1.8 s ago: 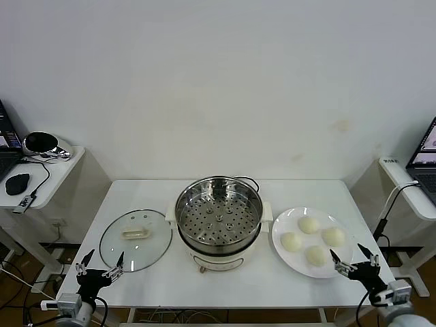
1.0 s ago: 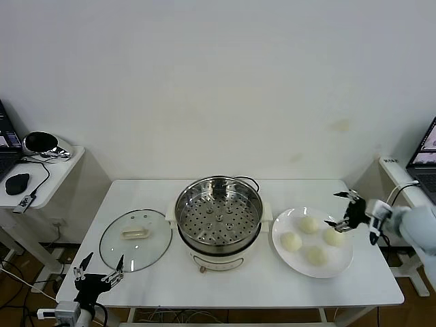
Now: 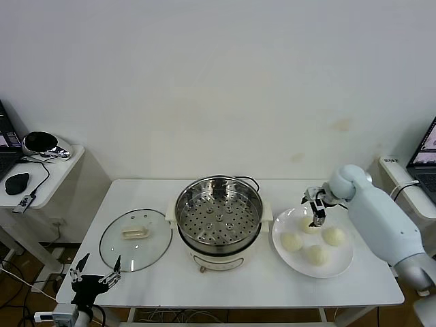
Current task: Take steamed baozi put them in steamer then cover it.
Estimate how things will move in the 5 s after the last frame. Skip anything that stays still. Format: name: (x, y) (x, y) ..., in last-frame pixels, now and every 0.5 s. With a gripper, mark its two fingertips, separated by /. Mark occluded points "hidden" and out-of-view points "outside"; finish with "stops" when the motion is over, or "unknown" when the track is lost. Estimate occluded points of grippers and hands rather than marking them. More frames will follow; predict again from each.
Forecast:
white baozi: (309, 225) (309, 225) (309, 225) (311, 221) (305, 202) (278, 194) (250, 186) (223, 178) (218, 188) (215, 197) (215, 199)
robot's left gripper: (90, 254)/(121, 256) (92, 257)/(122, 259) (93, 258)/(123, 260) (93, 258)/(123, 260) (91, 255)/(121, 258) (83, 253)/(115, 255) (79, 256)/(112, 257) stops
robot's right gripper: (304, 207)/(310, 228) (304, 211)/(310, 232) (308, 214)/(313, 234) (312, 216)/(313, 225) (298, 189)/(300, 198) (248, 163)/(254, 172) (223, 168)/(232, 174) (218, 181)/(228, 183) (211, 192)/(221, 193) (212, 199)/(222, 200) (209, 198)/(228, 201)

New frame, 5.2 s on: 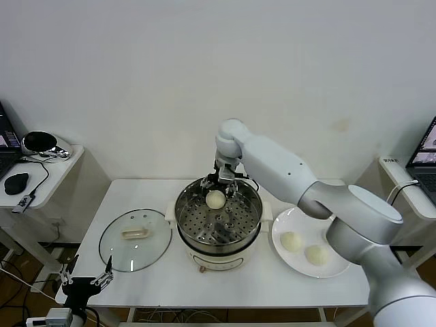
white baozi: (291, 241) (291, 241) (291, 241) (291, 241) (291, 241) (291, 241) (291, 241) (292, 240) (293, 238) (296, 215) (264, 192)
robot's left gripper: (79, 255)/(111, 256) (84, 258)/(116, 259) (94, 259)/(125, 261) (95, 265)/(126, 267) (95, 265)/(126, 267) (95, 266)/(125, 268) (95, 266)/(125, 268) (97, 268)/(127, 270) (100, 268)/(129, 270) (98, 263)/(128, 265) (91, 260)/(122, 262)
robot's right gripper: (207, 194)/(231, 198) (225, 166)/(246, 182) (287, 174)/(295, 199) (302, 206)/(307, 231) (300, 223)/(303, 247) (294, 228)/(298, 251) (292, 231)/(296, 253) (292, 232)/(295, 252) (295, 232)/(297, 247) (296, 203)/(299, 218) (265, 181)/(268, 197)

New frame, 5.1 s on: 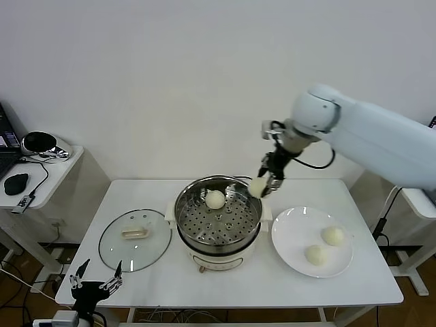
white baozi: (258, 187) (233, 199) (208, 211) (195, 217) stops
robot's left gripper: (90, 260)/(121, 261) (86, 259)/(119, 260) (86, 258)/(119, 259) (89, 259)/(120, 260) (90, 261)/(122, 262) (94, 262)/(125, 263) (99, 265)/(130, 266) (98, 268)/(129, 269) (99, 271)/(130, 272) stops
robot's right gripper: (255, 182)/(258, 198) (222, 198)/(225, 214) (202, 207)/(205, 223) (196, 207)/(198, 226) (206, 192)/(209, 215) (268, 179)/(275, 204) (318, 214)/(326, 239) (331, 240)/(340, 265) (322, 243)/(330, 268) (314, 242)/(320, 265) (314, 244)/(320, 267)

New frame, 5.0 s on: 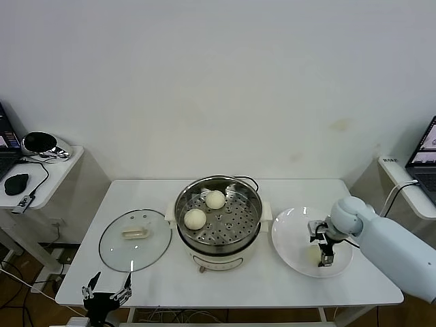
white baozi: (316, 255) (319, 249) (284, 228) (250, 207) (221, 195) (218, 214) (219, 227) (218, 234) stops
robot's left gripper: (101, 272)/(131, 273) (101, 270)/(131, 271) (97, 264)/(128, 265) (88, 260)/(120, 260) (83, 258)/(116, 257) (83, 257)/(115, 255) (84, 257)/(116, 256) (84, 258)/(117, 257) (86, 257)/(118, 256) (88, 256)/(120, 256) (95, 258)/(126, 258)
robot's right gripper: (314, 244)/(320, 267) (318, 244)/(321, 255) (297, 203)/(302, 217) (246, 178)/(253, 187) (216, 197)/(227, 202) (216, 216)/(227, 218) (215, 231)/(226, 231) (212, 239)/(224, 239) (206, 231)/(233, 232) (235, 199)/(261, 212) (296, 190)/(308, 214)

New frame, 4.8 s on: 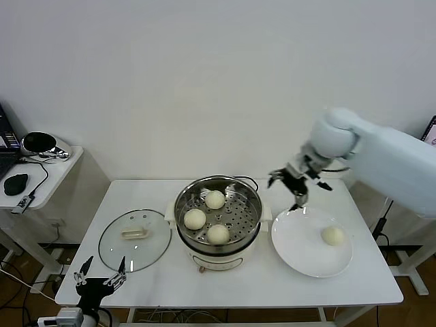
white baozi: (333, 236) (333, 236) (333, 236) (333, 236) (333, 236) (334, 233) (327, 219) (300, 198) (263, 189) (237, 198) (239, 210)
robot's left gripper: (93, 256)/(124, 257) (97, 262)/(128, 263) (96, 265)/(127, 265) (97, 266)/(127, 267) (97, 267)/(127, 267) (96, 266)/(126, 267) (95, 262)/(125, 262) (86, 255)/(118, 255) (84, 249)/(116, 250) (83, 249)/(116, 250) (87, 250)/(119, 251)
robot's right gripper: (273, 189)/(291, 212) (318, 199)/(325, 224) (329, 216)/(336, 239) (329, 223)/(336, 245) (329, 226)/(336, 247) (332, 228)/(336, 243) (330, 218)/(334, 232) (298, 191)/(303, 205) (262, 183)/(267, 198) (237, 193)/(241, 207) (238, 205)/(242, 219)

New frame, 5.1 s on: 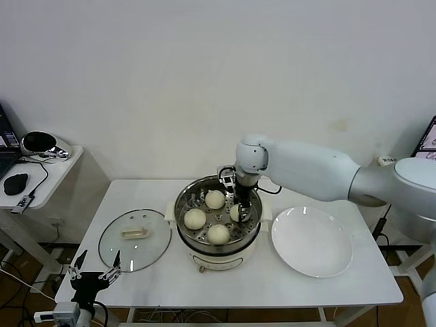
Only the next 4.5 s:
robot's left gripper: (87, 250)/(119, 251) (88, 249)/(120, 250) (91, 249)/(122, 250) (99, 248)/(130, 248) (102, 245)/(132, 246) (99, 233)/(128, 241) (122, 227)/(137, 242) (126, 223)/(134, 238) (125, 219)/(131, 235) (123, 216)/(129, 232)
robot's right gripper: (239, 207)/(242, 221) (239, 203)/(243, 224) (249, 176)/(251, 200) (274, 138)/(261, 162) (324, 166)/(299, 174) (346, 235)/(321, 233) (356, 254)/(329, 249) (359, 261)/(332, 255) (360, 262)/(333, 257) (358, 265)/(331, 260)

